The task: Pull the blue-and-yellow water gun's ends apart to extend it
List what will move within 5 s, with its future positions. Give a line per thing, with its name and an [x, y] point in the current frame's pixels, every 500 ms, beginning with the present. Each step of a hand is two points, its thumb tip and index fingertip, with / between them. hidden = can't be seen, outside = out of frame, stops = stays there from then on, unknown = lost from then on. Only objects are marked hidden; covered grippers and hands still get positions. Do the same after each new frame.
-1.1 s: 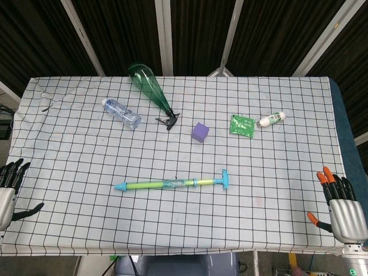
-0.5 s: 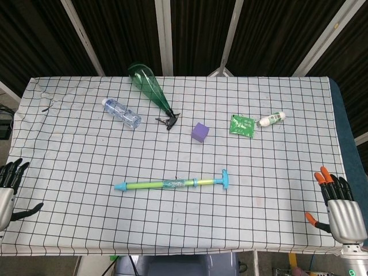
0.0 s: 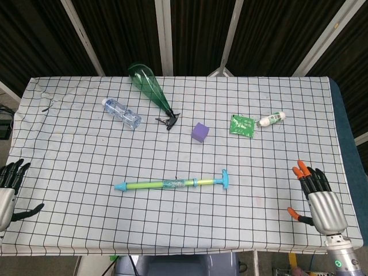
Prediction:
blue-and-yellow water gun: [172, 183] [172, 183] [172, 183] [172, 183] [172, 183] [172, 183] [173, 181] [176, 178] [180, 175] stops
left robot hand: [44, 204]/[30, 163] [45, 205]/[32, 164] [44, 204]/[32, 164] [45, 203]/[33, 163] [45, 203]/[33, 162] [46, 203]/[33, 162] [49, 201]/[38, 160] [59, 195]/[52, 156] [91, 179]/[91, 153] [118, 178]/[118, 159] [135, 181]/[134, 167]
right robot hand: [288, 208]/[294, 168] [251, 204]/[246, 177] [227, 195]/[224, 177] [216, 190]/[213, 176] [212, 187]/[211, 176] [214, 185]/[213, 177] [215, 183]/[215, 176] [218, 181]/[217, 173] [222, 179]/[222, 172] stops

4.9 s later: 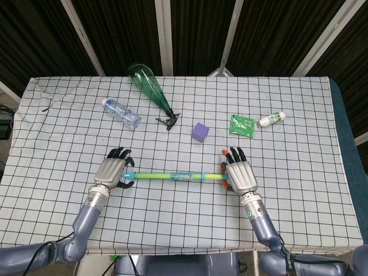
blue-and-yellow water gun: [181, 176] [181, 176] [182, 175] [181, 174] [179, 173] [178, 173] [179, 172] [181, 171] [182, 171] [181, 170] [180, 164]
left robot hand: [134, 182]/[133, 166] [139, 180]/[138, 170] [139, 179]/[139, 170] [130, 178]/[129, 169] [117, 178]/[116, 168] [107, 178]/[106, 168] [102, 177]/[101, 167] [101, 176]/[99, 167] [102, 179]/[102, 161] [98, 188]/[99, 155] [86, 198]/[84, 159]
right robot hand: [223, 180]/[223, 173] [223, 180]/[223, 173] [225, 179]/[225, 172] [232, 178]/[232, 171] [241, 177]/[241, 171] [249, 177]/[250, 171] [255, 176]/[256, 170] [260, 175]/[261, 169] [263, 175]/[263, 161] [267, 181]/[266, 152] [274, 190]/[276, 156]

